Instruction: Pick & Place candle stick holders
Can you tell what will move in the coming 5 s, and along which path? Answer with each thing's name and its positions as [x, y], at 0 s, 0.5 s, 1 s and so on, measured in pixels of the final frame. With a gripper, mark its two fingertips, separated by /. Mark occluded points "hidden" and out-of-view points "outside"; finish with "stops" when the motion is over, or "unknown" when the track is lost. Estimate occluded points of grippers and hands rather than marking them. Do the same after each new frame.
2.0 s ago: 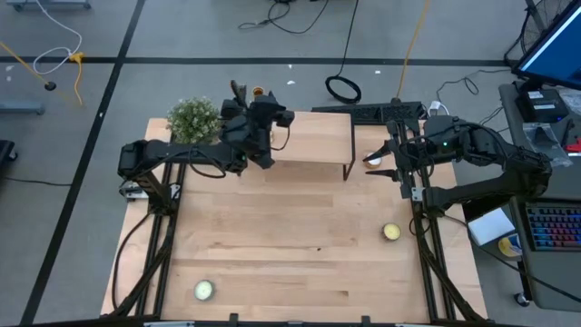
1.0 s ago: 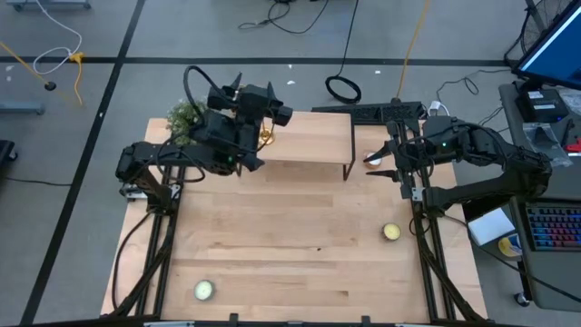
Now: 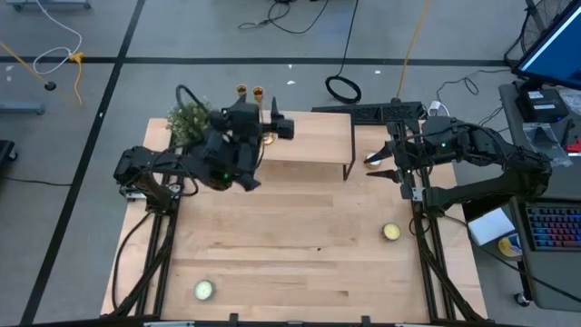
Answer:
robot's left gripper: [246, 94]/[274, 97] [253, 126]/[281, 138] [254, 147]/[281, 164] [260, 158]/[285, 175] [284, 170]/[298, 193] [268, 171]/[283, 192] [255, 182]/[271, 199] [240, 195]/[254, 210] [236, 198]/[250, 214] stops
robot's right gripper: [365, 174]/[363, 164] [371, 180]/[369, 171] [383, 187]/[382, 179] [388, 189]/[389, 182] [388, 189]/[389, 182] [391, 191]/[392, 184] [385, 178]/[389, 172] [379, 166]/[384, 158] [375, 158]/[388, 142] stops

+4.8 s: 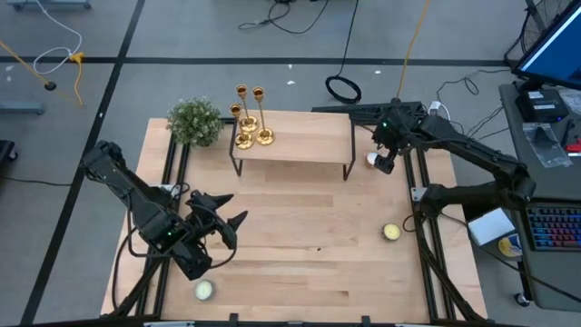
white candle in copper tin: [373, 160] [373, 160] [373, 160] [373, 160] [373, 160] [373, 160] [373, 160] [373, 160] [376, 159] [389, 159] [390, 145]
robot's right gripper: [377, 160]/[388, 142] [373, 162]/[386, 148] [371, 160]/[385, 147] [366, 159]/[381, 146] [368, 162]/[383, 150] [367, 159]/[382, 148] [368, 164]/[383, 153] [369, 164]/[382, 155] [372, 165]/[385, 158] [381, 163]/[395, 158] [385, 153]/[400, 149]

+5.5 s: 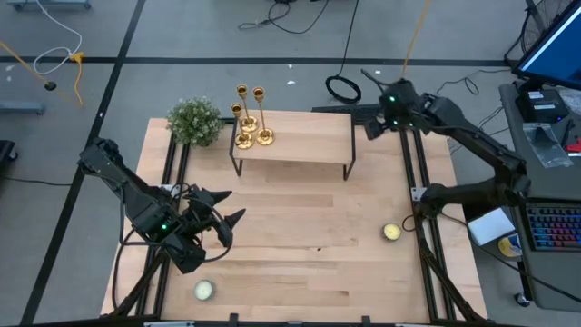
white candle in copper tin: [389, 124] [346, 113] [323, 113] [311, 117] [307, 121] [305, 123] stops
robot's right gripper: [369, 125]/[384, 119] [333, 116]/[346, 106] [311, 121]/[321, 110] [301, 126]/[310, 116] [296, 128]/[305, 117] [294, 127]/[303, 115] [296, 132]/[305, 121] [293, 130]/[302, 119] [291, 131]/[302, 115] [296, 117]/[308, 99] [328, 129]/[338, 107]

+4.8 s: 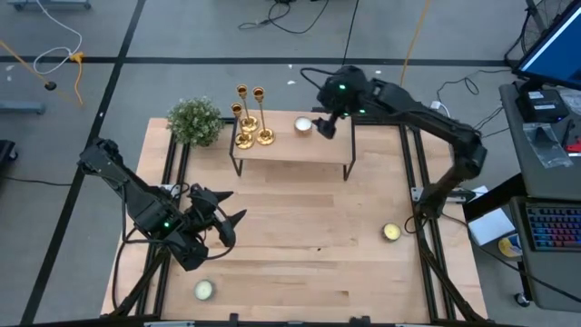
robot's right gripper: [312, 120]/[322, 99] [352, 147]/[363, 127] [378, 189]/[388, 173] [392, 211]/[406, 200] [386, 215]/[402, 205] [385, 223]/[405, 215] [379, 230]/[400, 225] [379, 228]/[400, 225] [378, 229]/[398, 224] [379, 231]/[399, 224] [381, 234]/[400, 226]

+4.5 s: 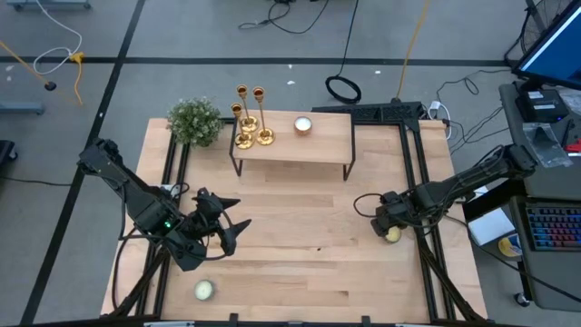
yellow candle in dark tin: [392, 234] [392, 234] [392, 234] [393, 234] [390, 233] [373, 226] [351, 213] [335, 177] [332, 140] [329, 125] [328, 124]
robot's right gripper: [379, 231]/[399, 224] [381, 234]/[400, 226] [382, 239]/[401, 231] [383, 237]/[400, 231] [383, 235]/[397, 231] [366, 232]/[378, 228] [342, 220]/[349, 215] [325, 181]/[331, 170] [326, 146]/[337, 134] [325, 133]/[335, 121] [322, 132]/[332, 121]

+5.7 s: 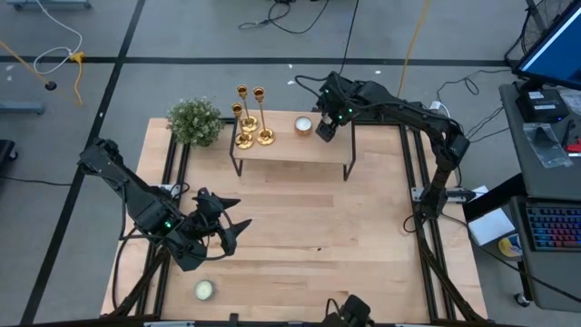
robot's left gripper: [242, 200]/[253, 219] [242, 201]/[253, 219] [242, 201]/[253, 219] [242, 201]/[253, 219] [242, 201]/[253, 219] [242, 201]/[253, 219] [246, 205]/[257, 220] [253, 236]/[264, 247] [211, 280]/[231, 282] [195, 290]/[217, 289] [195, 290]/[216, 289]
robot's right gripper: [321, 130]/[331, 118] [321, 130]/[331, 118] [322, 133]/[331, 120] [320, 131]/[329, 119] [319, 132]/[329, 118] [318, 130]/[329, 114] [329, 129]/[341, 113] [347, 143]/[357, 123] [351, 144]/[360, 124] [349, 147]/[356, 125] [367, 160]/[374, 141]

